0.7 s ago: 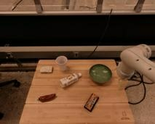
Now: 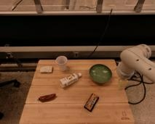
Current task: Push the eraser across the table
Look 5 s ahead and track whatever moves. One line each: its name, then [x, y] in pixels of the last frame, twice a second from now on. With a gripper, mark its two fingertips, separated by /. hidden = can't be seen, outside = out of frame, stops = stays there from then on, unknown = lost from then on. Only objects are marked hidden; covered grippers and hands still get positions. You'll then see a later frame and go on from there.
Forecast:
robot's right gripper: [120, 89]/[116, 72] [120, 89]/[116, 72] [120, 90]/[115, 73] [119, 92]/[115, 75] [119, 94]/[114, 77] [118, 97]/[113, 79] [117, 98]/[112, 81] [116, 100]/[111, 82] [115, 101]/[110, 83] [114, 102]/[109, 84] [113, 102]/[108, 85]

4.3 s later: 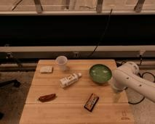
robot's right gripper: [114, 101]/[109, 84] [113, 102]/[108, 84] [112, 102]/[107, 85] [111, 103]/[106, 86] [110, 103]/[105, 86] [109, 103]/[104, 86] [108, 103]/[103, 86] [107, 104]/[102, 87] [106, 104]/[101, 87] [105, 104]/[100, 87] [105, 104]/[99, 88]

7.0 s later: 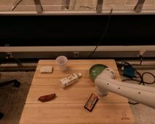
robot's right gripper: [99, 99]/[98, 95] [99, 99]/[97, 95] [100, 99]/[98, 95] [101, 100]/[100, 96] [101, 102]/[100, 97] [99, 102]/[98, 98] [97, 102]/[95, 98] [96, 102]/[94, 98] [96, 103]/[94, 99] [95, 103]/[93, 99] [94, 103]/[92, 99]

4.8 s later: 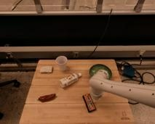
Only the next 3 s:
black and orange rectangular eraser: [89, 103] [88, 103] [87, 104] [85, 104] [84, 104] [83, 105] [82, 105]
robot's right gripper: [94, 103]/[92, 99] [93, 103]/[91, 99] [92, 103]/[89, 100] [90, 104]/[88, 100] [89, 104]/[87, 100] [88, 104]/[86, 101] [87, 105]/[85, 101]

